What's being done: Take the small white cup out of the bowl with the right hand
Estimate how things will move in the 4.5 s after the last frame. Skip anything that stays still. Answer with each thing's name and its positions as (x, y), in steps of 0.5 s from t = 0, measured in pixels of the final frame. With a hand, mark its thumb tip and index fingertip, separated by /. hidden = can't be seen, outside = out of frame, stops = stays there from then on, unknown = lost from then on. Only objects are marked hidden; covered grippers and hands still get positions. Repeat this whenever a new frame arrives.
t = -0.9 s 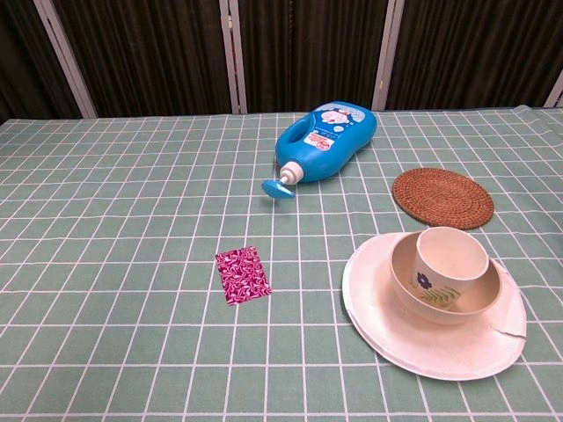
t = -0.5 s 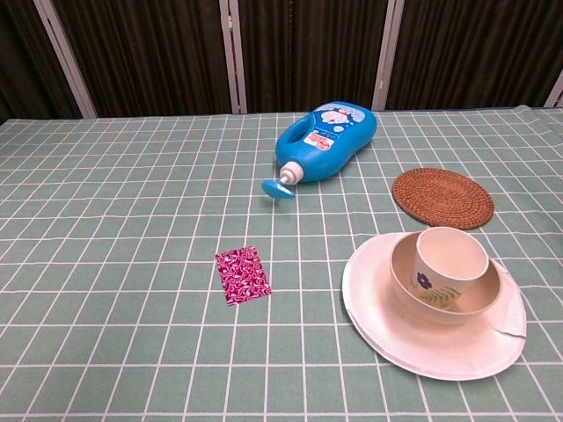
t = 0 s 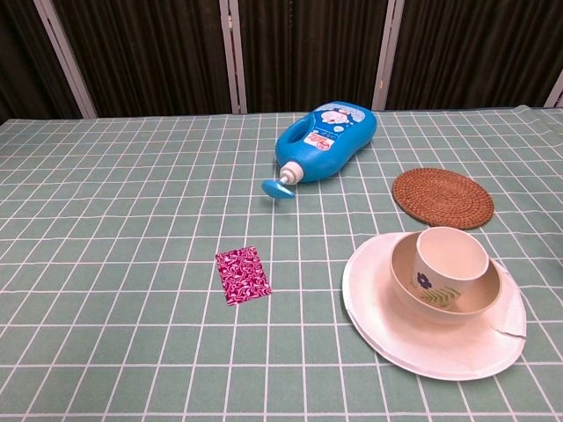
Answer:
small white floral cup: (447, 268) (447, 268) (447, 268) (447, 268) (449, 256) (526, 141) hidden hidden hidden hidden
right robot hand: outside (561, 295)/(545, 235) (494, 295)/(472, 247) (480, 287)/(474, 263) (468, 277)/(472, 267) (561, 164)/(561, 147) outside outside outside outside

